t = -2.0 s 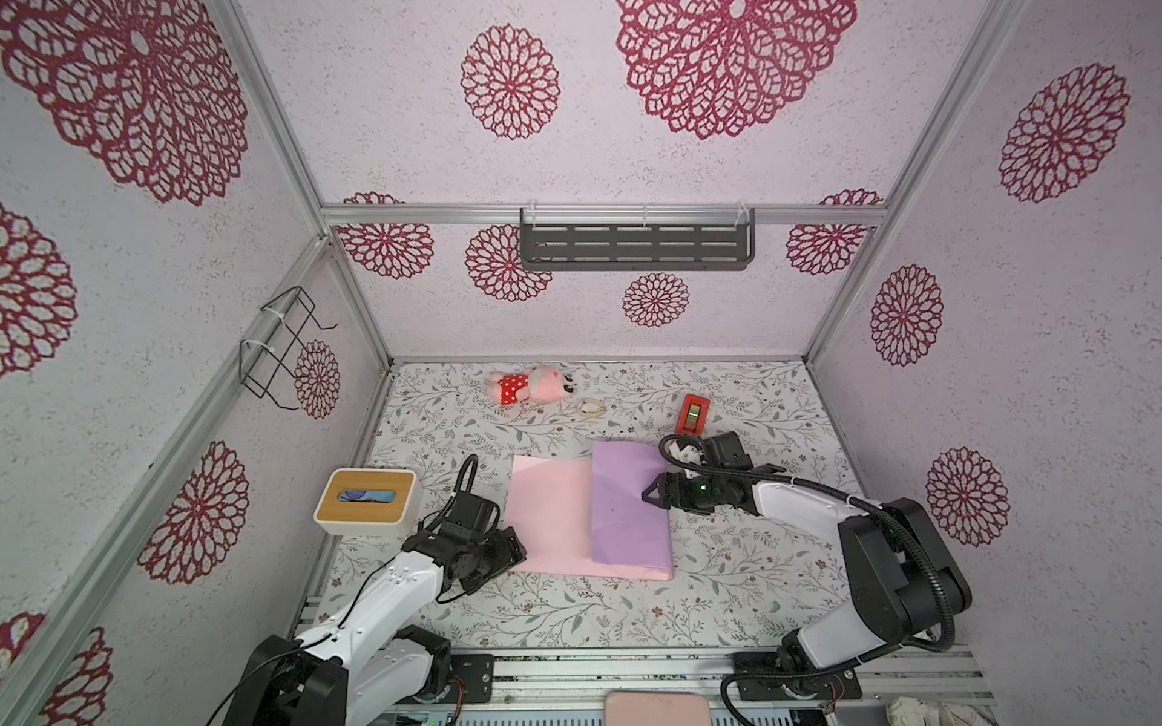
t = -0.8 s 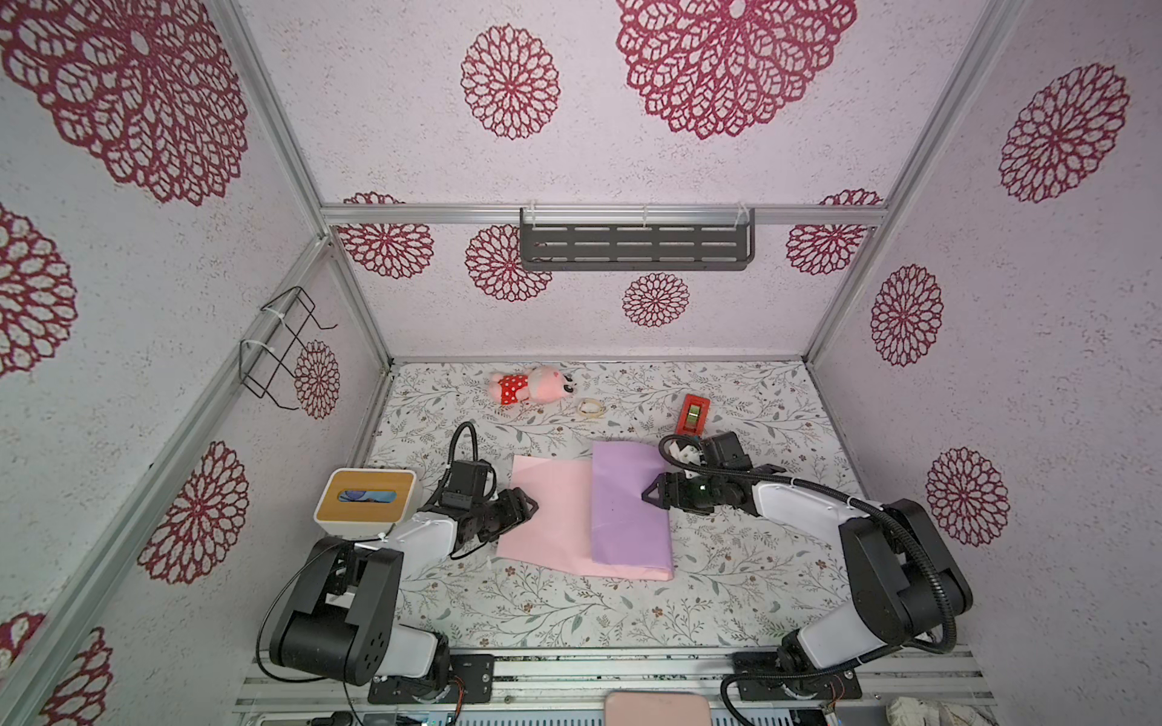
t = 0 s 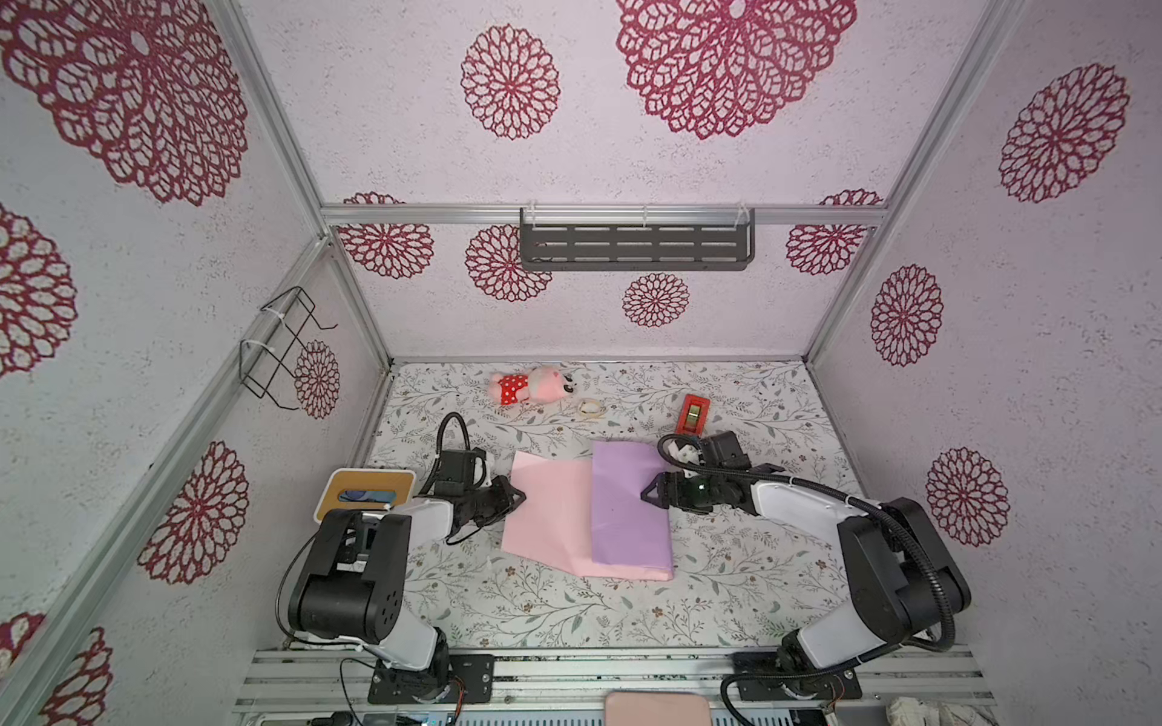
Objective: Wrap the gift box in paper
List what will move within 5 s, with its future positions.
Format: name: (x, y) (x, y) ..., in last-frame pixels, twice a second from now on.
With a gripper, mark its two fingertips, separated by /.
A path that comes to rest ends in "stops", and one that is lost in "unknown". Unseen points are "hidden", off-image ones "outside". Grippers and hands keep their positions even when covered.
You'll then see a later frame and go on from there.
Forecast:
purple and pink wrapping paper: (588, 510) (592, 510) (616, 510) (623, 510) (617, 510) (616, 512) (617, 512) stops
robot's left gripper: (521, 499)/(525, 496) (529, 493)/(531, 492) (570, 485)/(572, 485) (598, 494)/(599, 494) (577, 488)/(579, 488) (574, 489)/(576, 489) (592, 499)/(593, 499) (606, 498)/(608, 498) (612, 496)/(614, 496) stops

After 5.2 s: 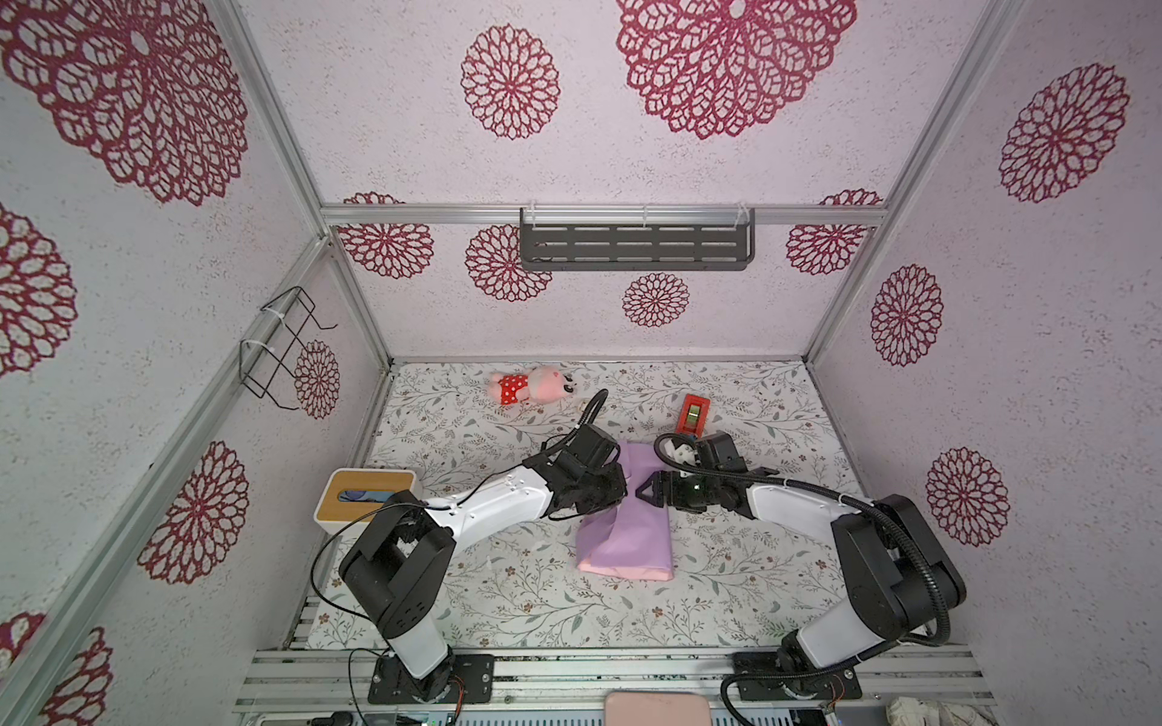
robot's left gripper: (622, 493)/(624, 492) (630, 485)/(631, 484) (634, 484)/(636, 483) (636, 490)/(637, 489) (631, 493)/(632, 492) (629, 493)/(630, 492) (634, 483)/(635, 482) (642, 476)/(644, 475) stops

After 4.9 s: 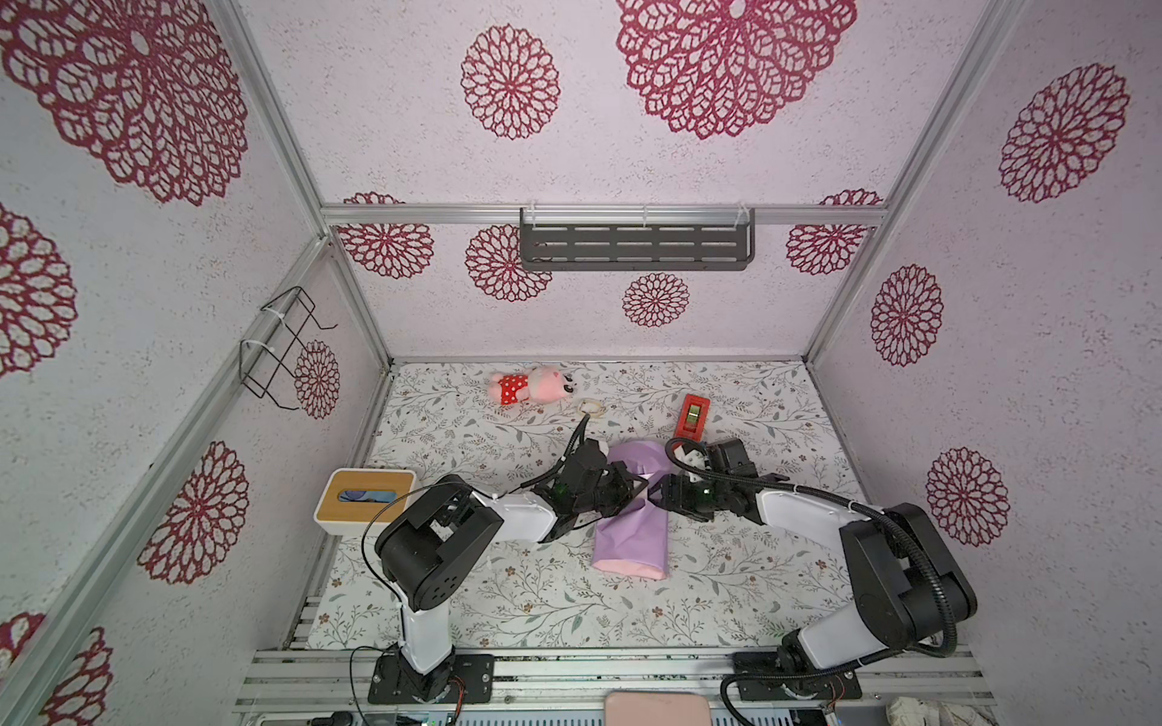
robot's left gripper: (647, 484)/(648, 483) (646, 484)/(647, 484) (645, 488)/(649, 484) (645, 489)/(657, 477) (645, 489)/(659, 475) (645, 489)/(660, 475) (618, 472)/(643, 457) (571, 472)/(600, 459) (588, 483)/(613, 475) (611, 485)/(632, 481) (608, 485)/(631, 482)
robot's right gripper: (645, 498)/(669, 507) (652, 497)/(678, 508) (664, 496)/(691, 509) (677, 488)/(705, 500) (660, 492)/(689, 507) (658, 504)/(684, 517) (660, 506)/(682, 517) (658, 506)/(679, 516) (656, 504)/(677, 515) (655, 502)/(677, 513) (664, 486)/(687, 499)

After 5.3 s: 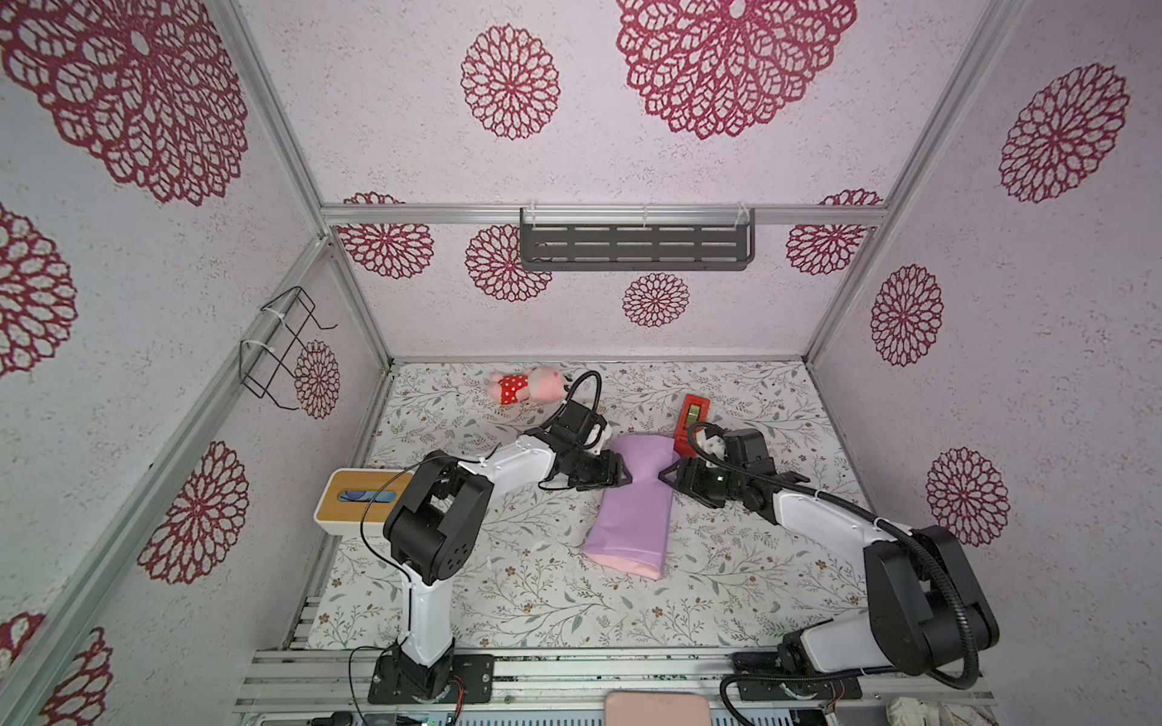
robot's left gripper: (607, 485)/(630, 482) (602, 490)/(627, 487) (592, 493)/(622, 487) stops
robot's right gripper: (660, 476)/(680, 487) (650, 479)/(666, 487) (642, 473)/(655, 478) (641, 470)/(662, 476) (641, 491)/(658, 494) (644, 491)/(657, 493) (645, 490)/(656, 493) (642, 494)/(654, 498) (674, 466)/(695, 475) (692, 424)/(708, 435) (685, 424)/(698, 434)

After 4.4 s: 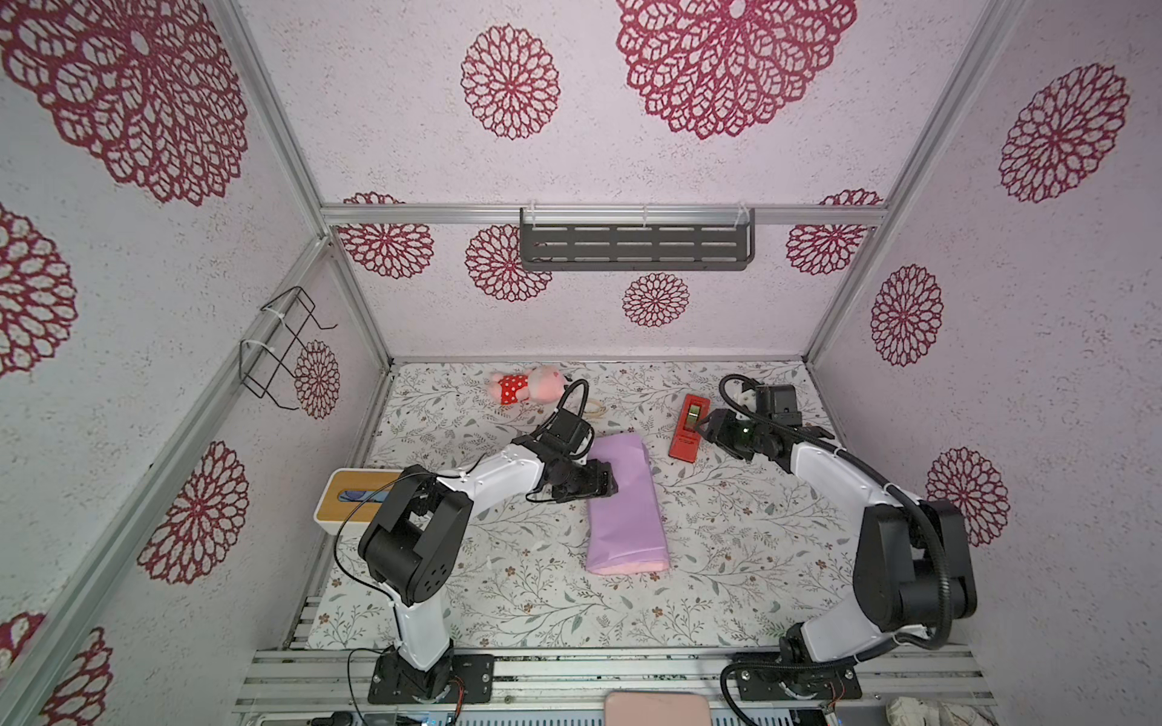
robot's right gripper: (695, 425)/(712, 436) (687, 424)/(700, 435) (685, 424)/(692, 431) (687, 426)/(688, 428) (687, 420)/(688, 421) (683, 436)/(683, 438) (682, 455)/(682, 456) (686, 456)/(687, 458) (691, 457)/(692, 458) (702, 470)/(703, 471) (665, 473)/(666, 474)

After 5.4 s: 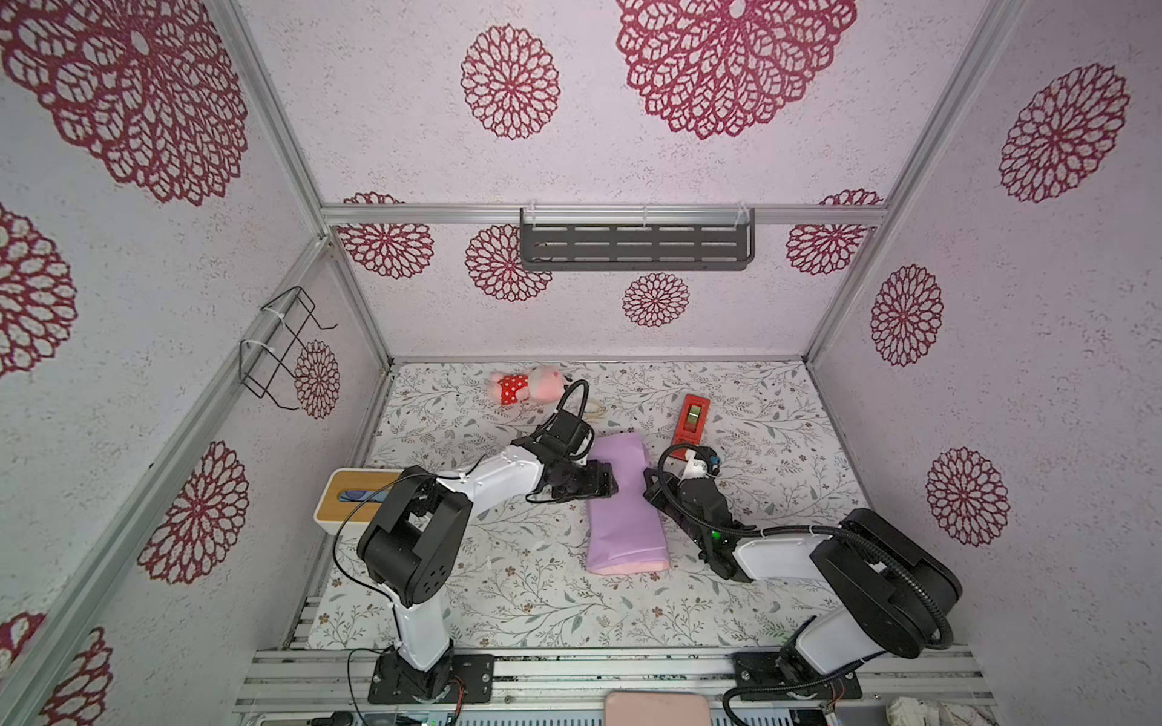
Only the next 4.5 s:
robot's right gripper: (647, 470)/(648, 471) (649, 474)/(650, 474) (649, 476)/(651, 477) (650, 479)/(651, 480) (648, 479)/(652, 481) (645, 485)/(654, 487) (641, 487)/(664, 493) (667, 464)/(700, 474) (632, 472)/(659, 473) (628, 482)/(653, 483)

